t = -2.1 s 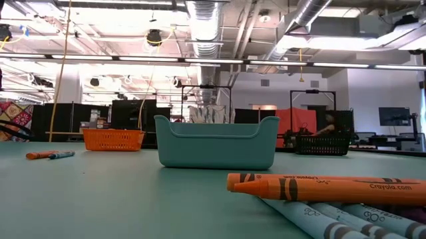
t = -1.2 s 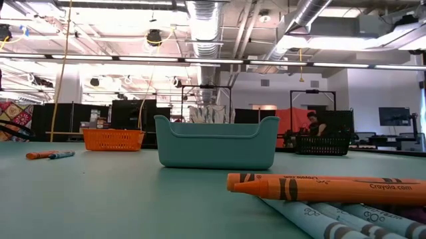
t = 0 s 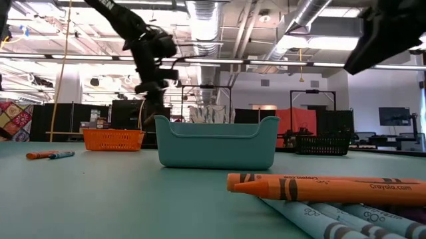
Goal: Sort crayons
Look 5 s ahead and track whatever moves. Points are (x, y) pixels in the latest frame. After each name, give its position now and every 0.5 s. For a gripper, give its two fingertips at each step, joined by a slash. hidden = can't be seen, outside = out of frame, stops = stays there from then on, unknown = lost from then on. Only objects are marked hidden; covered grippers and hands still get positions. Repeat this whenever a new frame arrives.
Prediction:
orange crayon: (151, 118) (127, 124) (117, 129) (116, 129) hidden hidden hidden hidden hidden hidden hidden
robot's left gripper: (163, 113)/(163, 113) (135, 121)/(135, 121) (127, 129)/(127, 129) (125, 129)/(125, 129) (124, 129)/(123, 129) (129, 128)/(129, 129) (158, 125)/(155, 126) (172, 121)/(164, 121) (167, 104)/(147, 103) (147, 99)/(111, 98) (173, 111)/(134, 113)
robot's right gripper: (351, 73)/(345, 69) (375, 81)/(373, 78) (387, 85)/(387, 81) (390, 84)/(395, 81) outside (424, 133)/outside outside outside/(398, 147) outside/(377, 131) outside outside

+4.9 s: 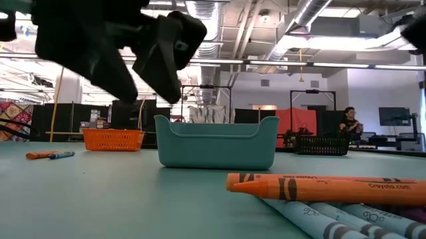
orange crayon: (329, 185) (329, 185) (329, 185) hidden hidden hidden hidden hidden (401, 100) (359, 50) hidden
orange crayon: (346, 191) (346, 191) (346, 191) (354, 192) (367, 193) (378, 193) hidden hidden hidden hidden hidden
robot's left gripper: (170, 101)/(131, 101) (180, 122)/(142, 126) (190, 111)/(152, 114) (193, 108)/(156, 110) (194, 107)/(157, 109) (194, 107)/(157, 109) (193, 107)/(156, 109) (189, 119)/(156, 125) (197, 81)/(174, 86) (222, 4)/(203, 3) outside
robot's right gripper: outside outside outside outside outside outside outside outside outside (356, 52)/(355, 52) outside

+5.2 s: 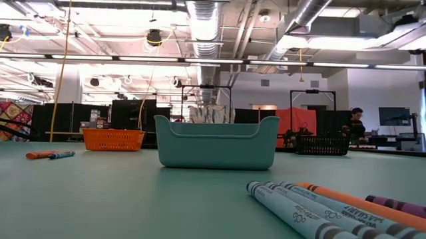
orange crayon: hidden hidden hidden hidden (180, 70) (133, 112) (117, 122) (116, 127) hidden hidden hidden
robot's left gripper: outside outside outside outside (176, 86)/(176, 86) (140, 107)/(140, 107) (123, 122)/(123, 123) (121, 127)/(120, 127) (119, 126)/(118, 127) (119, 124)/(119, 125) (135, 90)/(135, 91)
robot's right gripper: outside outside outside outside (351, 62)/(341, 61) (407, 55)/(390, 58) (414, 51)/(396, 56) (415, 51)/(398, 56) (419, 52)/(401, 57) (420, 52)/(401, 57) outside

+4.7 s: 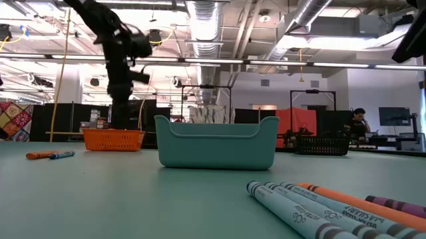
robot's left gripper: (127, 113)/(127, 114) (140, 80)/(140, 80) (156, 66)/(152, 65) (153, 71)/(143, 69) (145, 58)/(133, 55) (140, 44)/(126, 41) (140, 10)/(123, 6) outside outside outside outside
robot's right gripper: (420, 54)/(402, 58) outside outside outside outside outside outside outside outside outside outside

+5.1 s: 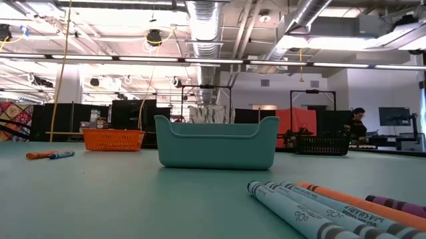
orange crayon: hidden hidden hidden hidden (171, 38) (156, 58) (142, 78) (134, 101) (126, 125) hidden hidden
robot's left gripper: outside outside outside (207, 17)/(207, 17) (181, 40)/(181, 40) (169, 52)/(169, 52) (149, 78)/(149, 79) (136, 121)/(136, 122) (128, 133)/(128, 133) (120, 131)/(119, 132) (125, 99)/(127, 98)

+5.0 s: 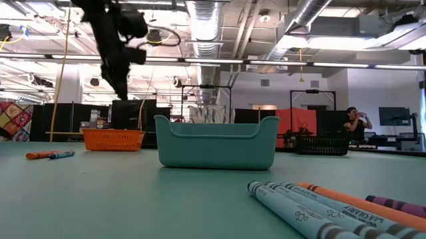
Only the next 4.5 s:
orange crayon: (41, 155) (41, 155) (41, 155) (41, 155) (41, 155) (41, 155) (42, 155) (37, 155) (24, 151) (27, 134)
robot's left gripper: (125, 99)/(127, 98) (105, 79)/(104, 79) (50, 117)/(51, 120) (47, 138)/(50, 142) (50, 141)/(57, 143) (49, 143)/(57, 146) (49, 152)/(56, 155) (50, 154)/(55, 156) (42, 155)/(44, 157) (54, 135)/(54, 136)

